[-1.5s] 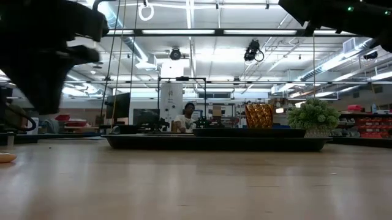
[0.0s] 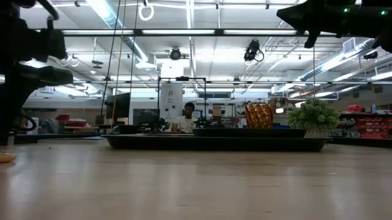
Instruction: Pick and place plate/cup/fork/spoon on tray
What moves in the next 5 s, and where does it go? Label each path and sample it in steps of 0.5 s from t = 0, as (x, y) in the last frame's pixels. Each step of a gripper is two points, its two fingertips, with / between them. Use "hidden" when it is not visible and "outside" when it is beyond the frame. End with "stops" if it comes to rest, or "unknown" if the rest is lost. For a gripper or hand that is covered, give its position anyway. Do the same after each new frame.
spoon with wooden handle: (4, 158) hidden hidden (1, 159) (1, 159) (1, 159) (13, 141) (65, 129) (126, 120) (143, 124) (149, 135)
robot's left gripper: outside outside outside outside outside outside outside (80, 115)/(74, 116) (137, 110)/(133, 112) (152, 119)/(149, 120) (149, 139)/(145, 141)

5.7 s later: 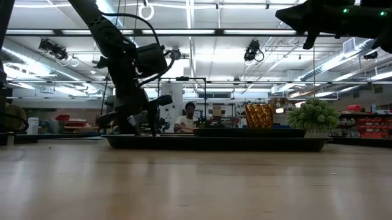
robot's left gripper: (155, 140)/(144, 143) (155, 131)/(142, 136) (162, 89)/(156, 93) (139, 48)/(136, 42) (113, 4)/outside (111, 1)/outside (117, 42)/(113, 34) (115, 44)/(114, 39) stops
robot's right gripper: (277, 13)/(277, 13) (278, 11)/(278, 11) (279, 11)/(279, 11) (294, 27)/(294, 27) (301, 36)/(301, 36) (305, 26)/(305, 26) stops

